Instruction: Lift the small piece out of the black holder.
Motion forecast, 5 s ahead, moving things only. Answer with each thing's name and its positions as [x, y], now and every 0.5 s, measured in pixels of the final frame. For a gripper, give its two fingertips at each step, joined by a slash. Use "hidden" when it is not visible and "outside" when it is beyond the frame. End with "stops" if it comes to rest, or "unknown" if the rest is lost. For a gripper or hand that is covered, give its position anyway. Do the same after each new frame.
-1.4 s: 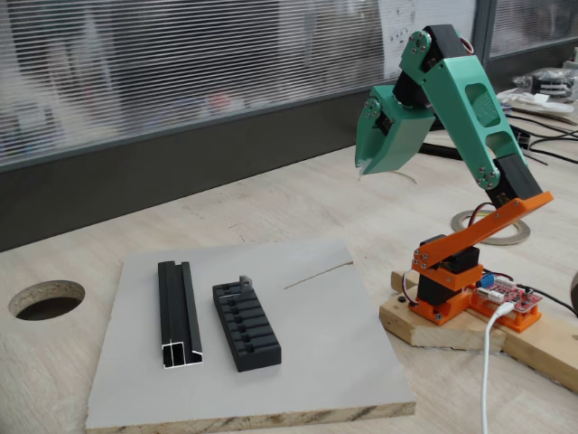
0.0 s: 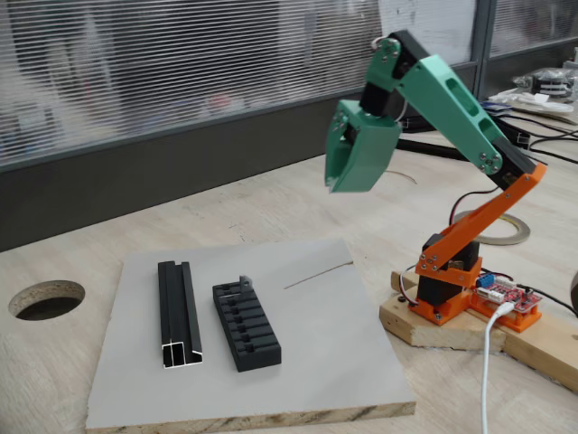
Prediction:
gripper: [362, 206]/[362, 205] [334, 240]/[334, 240] [286, 262]/[286, 261] [287, 271]/[287, 270] [265, 272]/[266, 264] [264, 277]/[262, 259] [286, 298]/[280, 282] [283, 301]/[277, 284] [276, 307]/[270, 290] stops

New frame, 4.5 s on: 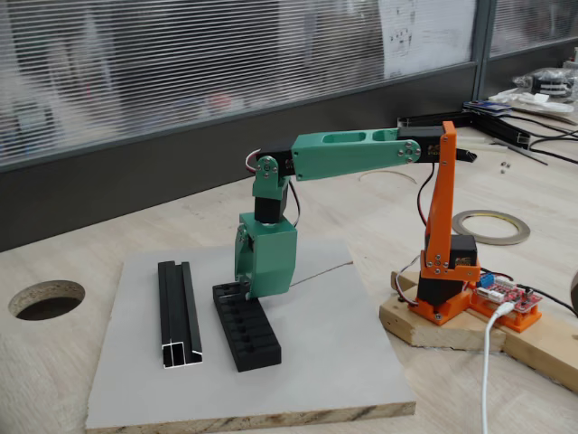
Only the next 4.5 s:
small metal bracket: [238, 291] [238, 291] [240, 298] [240, 296] [234, 263] [232, 220] [234, 206] stops
black slotted holder: [247, 325] [247, 325] [257, 334] stops
gripper: [276, 308]/[271, 291] [276, 308]/[272, 294] [274, 306]/[274, 305] [274, 306]/[274, 304] [264, 275]/[264, 273] [260, 235]/[259, 234] [260, 221]/[260, 219] stops

